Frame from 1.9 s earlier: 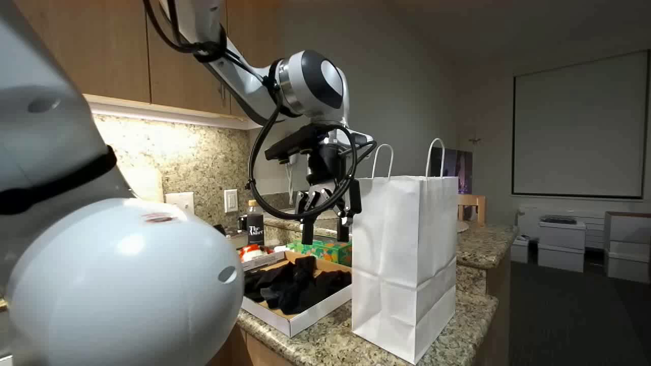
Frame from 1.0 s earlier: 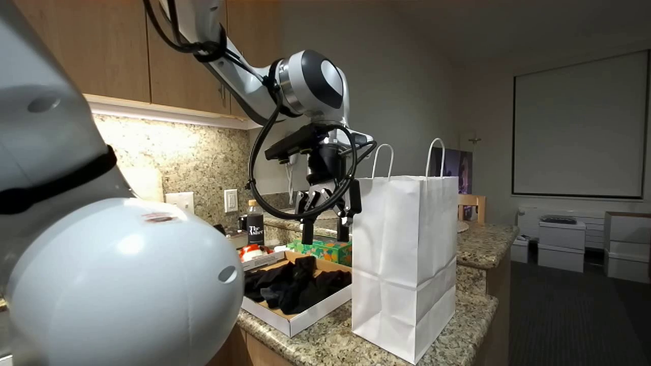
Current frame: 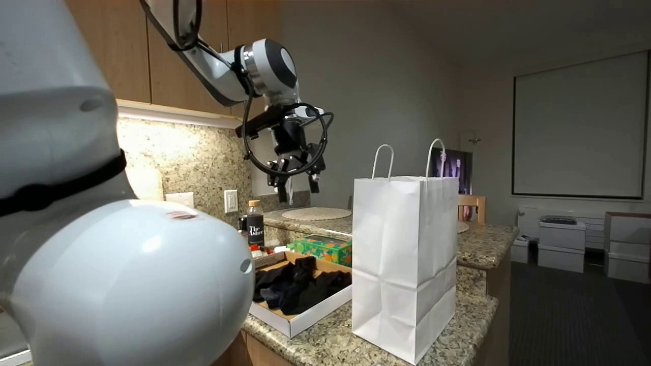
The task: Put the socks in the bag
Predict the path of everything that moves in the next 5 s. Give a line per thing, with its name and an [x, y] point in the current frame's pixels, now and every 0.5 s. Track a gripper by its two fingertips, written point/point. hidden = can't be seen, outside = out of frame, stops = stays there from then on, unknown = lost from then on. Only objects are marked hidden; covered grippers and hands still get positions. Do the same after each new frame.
black sock bundle: [264, 284] [264, 284] [264, 284] [264, 284] [264, 284] [270, 290] [271, 289] [272, 279] [280, 237] [288, 195] [341, 159]
gripper: [316, 195]/[288, 204] [322, 181]/[298, 191] [303, 227]/[283, 232] [300, 227]/[279, 233] [281, 268]/[257, 269] [283, 303]/[261, 303] [273, 298]/[265, 298] [274, 273]/[270, 273] [272, 243]/[268, 243] [282, 182]/[278, 182] [340, 143]/[336, 144]

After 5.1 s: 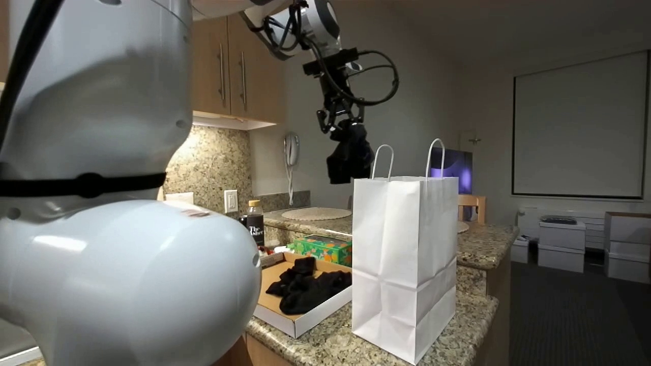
black sock bundle: [350, 155] [412, 140] [436, 114] [419, 132] [411, 167] hidden hidden hidden hidden hidden hidden
gripper: [350, 139]/[347, 140] [417, 123]/[413, 125] [440, 96]/[436, 98] [426, 113]/[422, 114] [416, 129]/[407, 132] [418, 122]/[391, 130] [376, 117]/[345, 127] [325, 163]/[296, 169] [308, 246]/[280, 244] [291, 283]/[267, 276] [290, 279]/[278, 274]

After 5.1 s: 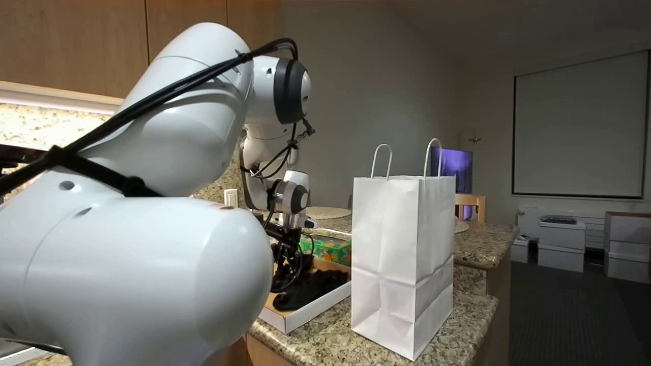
black sock bundle: [291, 273] [290, 272] [289, 262] [298, 201] [321, 138] [377, 108] [409, 124] [414, 159] hidden hidden hidden
gripper: [288, 280]/[280, 275] [282, 278]/[281, 278] [286, 260]/[284, 260] [292, 193]/[290, 194] [316, 129]/[314, 130] [378, 87]/[375, 88] [417, 110]/[413, 111] [416, 146]/[412, 147] [401, 140]/[393, 143] [390, 116]/[366, 126] [350, 114]/[321, 126]

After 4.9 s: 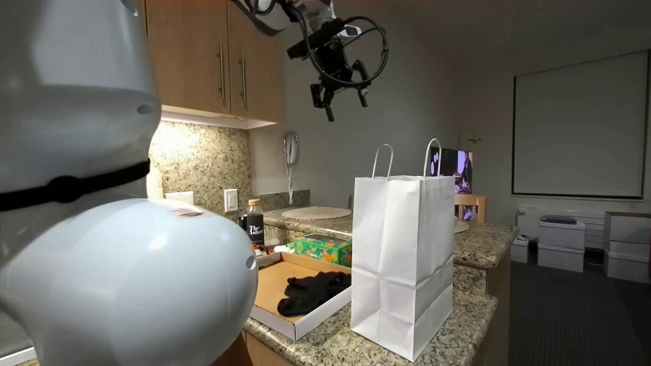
black sock: [323, 283] [323, 283] [323, 283] [323, 283] [323, 283] [323, 283] [323, 283] [322, 283] [319, 263] [316, 236] [325, 174]
gripper: [364, 107]/[334, 121] [324, 143]/[297, 152] [311, 204]/[286, 206] [302, 243]/[279, 241] [315, 246]/[294, 242] [323, 271]/[303, 263] [323, 288]/[308, 281] [319, 287]/[313, 284] [321, 283]/[319, 282] [318, 229]/[315, 229] [329, 165]/[325, 165]

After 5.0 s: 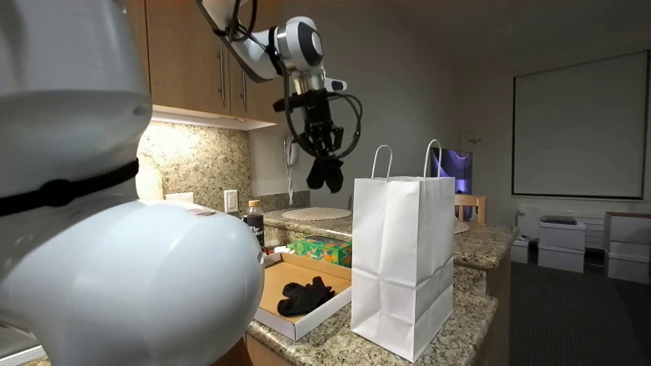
black sock: [325, 174] [365, 98] [420, 73] [418, 115] hidden hidden hidden hidden hidden hidden hidden
gripper: [329, 165]/[325, 165] [369, 84]/[364, 85] [425, 65]/[419, 67] [423, 115]/[417, 116] [424, 129]/[414, 131] [430, 116]/[400, 121] [384, 107]/[348, 113] [327, 143]/[295, 146] [313, 203]/[284, 199] [319, 253]/[297, 244] [317, 278]/[301, 267]

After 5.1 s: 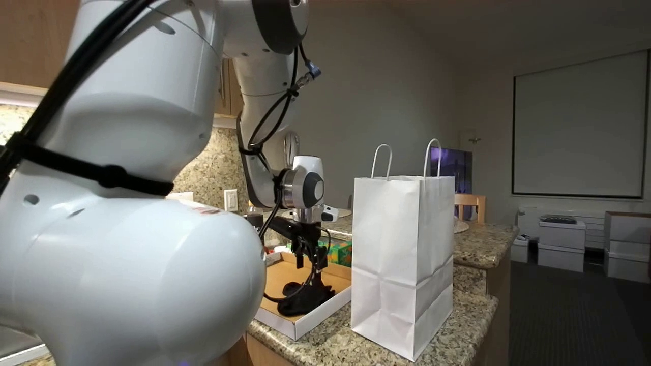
black sock: [308, 292] [310, 293] [312, 293] [313, 285] [311, 252] [321, 181] [356, 116] [391, 117] [412, 157] hidden hidden
gripper: [316, 279]/[300, 268] [315, 296]/[303, 286] [313, 299]/[307, 294] [312, 288]/[312, 288] [309, 247]/[308, 246] [313, 175]/[311, 175] [353, 100]/[351, 101] [404, 89]/[401, 90] [413, 128]/[409, 128] [415, 128]/[392, 129] [379, 100]/[344, 104]

